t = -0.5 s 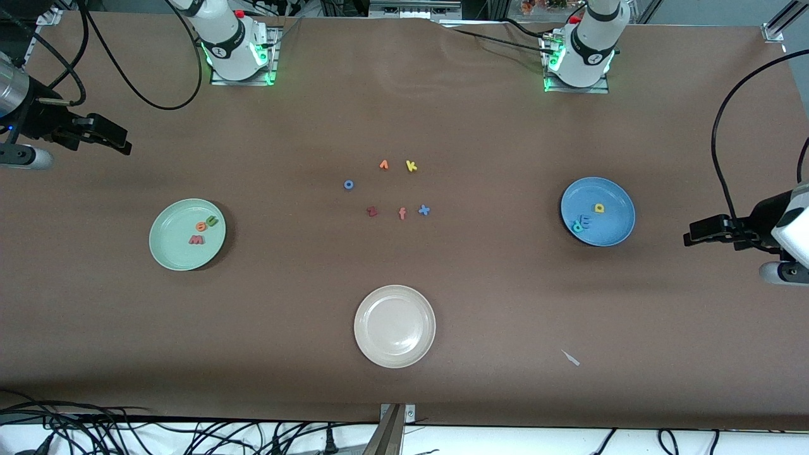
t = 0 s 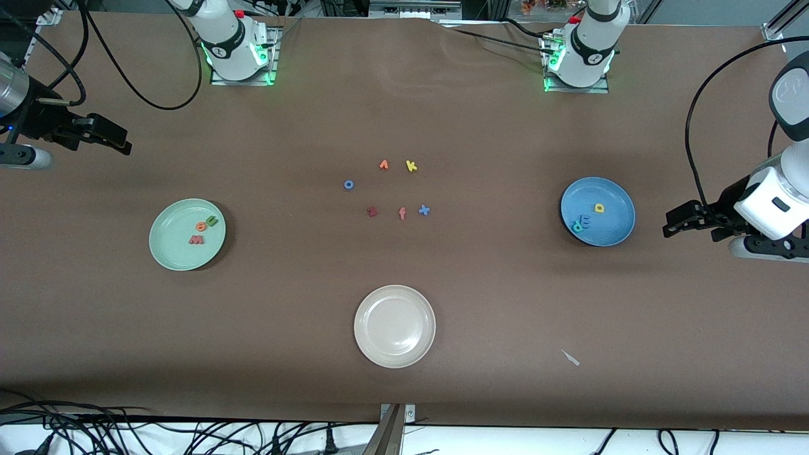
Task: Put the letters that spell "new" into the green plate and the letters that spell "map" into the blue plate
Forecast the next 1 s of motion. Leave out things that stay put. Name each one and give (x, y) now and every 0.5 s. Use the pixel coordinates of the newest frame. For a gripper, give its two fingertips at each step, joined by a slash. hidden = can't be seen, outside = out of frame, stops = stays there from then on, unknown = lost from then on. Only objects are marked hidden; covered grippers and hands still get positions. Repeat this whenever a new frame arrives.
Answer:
robot's left gripper: (666, 233)/(711, 236) (667, 229)/(712, 233) (678, 217)/(727, 225)

